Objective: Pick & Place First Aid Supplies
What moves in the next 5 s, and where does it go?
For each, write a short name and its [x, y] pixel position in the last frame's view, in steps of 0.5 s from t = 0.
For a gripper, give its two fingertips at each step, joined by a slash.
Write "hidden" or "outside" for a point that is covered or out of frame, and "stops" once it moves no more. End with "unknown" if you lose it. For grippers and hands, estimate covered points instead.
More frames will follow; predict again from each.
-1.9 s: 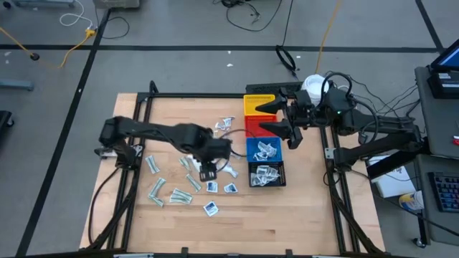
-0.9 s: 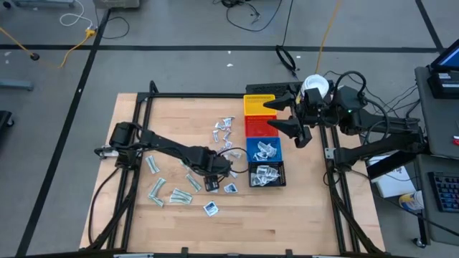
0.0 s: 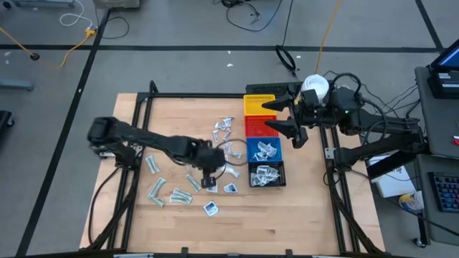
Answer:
white and blue square packet: hidden hidden [221, 134] [232, 126] [238, 124] [246, 129] hidden hidden hidden hidden hidden
robot's left gripper: [217, 168]/[217, 168] [227, 147]/[227, 147] [221, 134]/[221, 134] [230, 124]/[230, 124] [239, 126]/[239, 126] [235, 125]/[234, 128] [230, 124]/[229, 133] [230, 124]/[229, 133] [230, 125]/[229, 133] [222, 140]/[221, 149] [210, 164]/[210, 172]
robot's right gripper: [265, 121]/[262, 106] [264, 116]/[262, 101] [255, 119]/[255, 106] [240, 124]/[239, 109] [239, 127]/[238, 120] [244, 128]/[244, 128] [267, 129]/[267, 129] [264, 141]/[264, 141] [262, 154]/[262, 153] [252, 156]/[253, 145] [230, 163]/[230, 149]

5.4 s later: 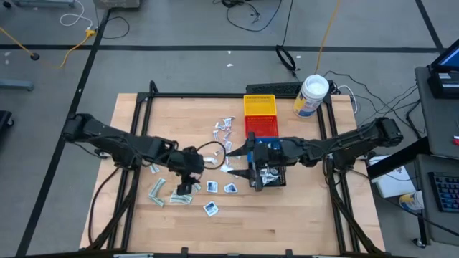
white and blue square packet: [212, 187] hidden hidden hidden [222, 176] [222, 158] [231, 150] [232, 148] hidden hidden hidden
robot's left gripper: [200, 174]/[200, 183] [204, 181]/[204, 189] [209, 185]/[209, 194] [210, 190]/[210, 191] [221, 177]/[221, 177] [222, 159]/[222, 159] [233, 148]/[233, 148] [233, 148]/[233, 148] [228, 145]/[229, 151] stops
robot's right gripper: [228, 171]/[226, 156] [231, 167]/[229, 152] [232, 167]/[230, 151] [232, 167]/[230, 151] [231, 163]/[230, 148] [229, 158]/[230, 144] [229, 157]/[230, 143] [229, 150]/[229, 149] [247, 141]/[247, 141] [257, 138]/[257, 138] [262, 147]/[262, 147]

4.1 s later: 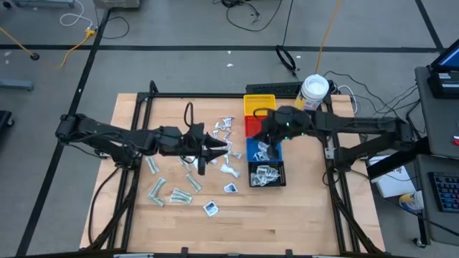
robot's left gripper: [228, 145]/[228, 152] [228, 145]/[228, 153] [228, 144]/[228, 152] [227, 149]/[227, 156] [218, 180]/[216, 188] [209, 189]/[207, 197] [209, 201]/[208, 209] [209, 202]/[209, 209] [209, 205]/[209, 205] [208, 179]/[208, 179] [201, 183]/[201, 186]
robot's right gripper: [252, 139]/[252, 139] [259, 141]/[259, 141] [262, 148]/[263, 147] [253, 149]/[254, 138] [247, 165]/[247, 152] [246, 165]/[246, 151] [246, 163]/[246, 149] [246, 162]/[246, 148] [247, 156]/[248, 141] [250, 154]/[251, 140] [250, 153]/[251, 138]

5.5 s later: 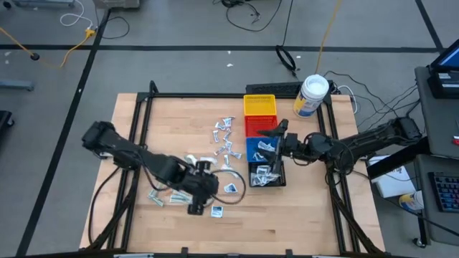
white and blue square packet: [217, 211] hidden hidden hidden [236, 156] [235, 146] [235, 133] [235, 128] [236, 129] [239, 135] hidden
robot's left gripper: [213, 187]/[211, 198] [216, 202]/[215, 210] [216, 204]/[216, 214] [218, 207]/[218, 207] [233, 167]/[233, 167] [231, 139]/[231, 139] [231, 127]/[231, 127] [236, 128]/[236, 128] [236, 129]/[236, 129] [235, 137]/[235, 142] [235, 137]/[235, 143]
robot's right gripper: [252, 148]/[255, 133] [260, 142]/[263, 127] [262, 142]/[264, 127] [262, 142]/[265, 127] [261, 137]/[264, 124] [255, 134]/[259, 121] [243, 135]/[244, 122] [232, 132]/[234, 119] [232, 126]/[232, 125] [244, 136]/[244, 136] [258, 134]/[258, 134]

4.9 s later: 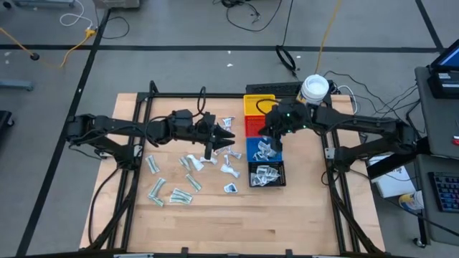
robot's left gripper: [235, 137]/[235, 143] [235, 136]/[235, 142] [235, 136]/[235, 142] [234, 138]/[234, 144] [222, 148]/[223, 155] [223, 167]/[223, 174] [229, 189]/[229, 196] [228, 187]/[230, 194] [232, 191]/[233, 198] [233, 181]/[233, 188] [231, 182]/[231, 190]
robot's right gripper: [258, 133]/[258, 133] [261, 144]/[261, 144] [261, 151]/[261, 147] [250, 145]/[251, 136] [247, 145]/[249, 135] [253, 135]/[255, 125] [259, 132]/[261, 121] stops

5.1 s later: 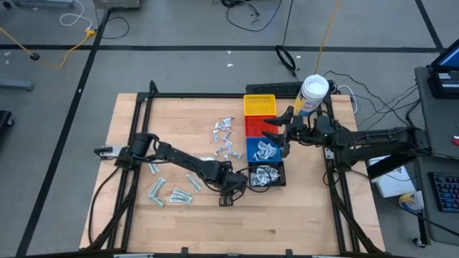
white and blue square packet: hidden hidden hidden [229, 151] [229, 138] [232, 137] [233, 138] [231, 139] [233, 140] hidden [262, 145]
robot's left gripper: [230, 183]/[231, 190] [230, 187]/[230, 187] [243, 181]/[243, 182] [228, 151]/[228, 151] [229, 139]/[229, 139] [231, 135]/[231, 135] [232, 138]/[232, 138] [231, 139]/[231, 139] [231, 138]/[231, 141] [230, 136]/[230, 143] [230, 132]/[230, 139]
robot's right gripper: [261, 131]/[263, 121] [261, 131]/[263, 121] [261, 131]/[263, 121] [250, 129]/[252, 119] [235, 137]/[236, 126] [233, 139]/[233, 128] [230, 143]/[230, 132] [230, 140]/[230, 139] [238, 139]/[238, 139] [258, 129]/[258, 129] [261, 142]/[261, 142]

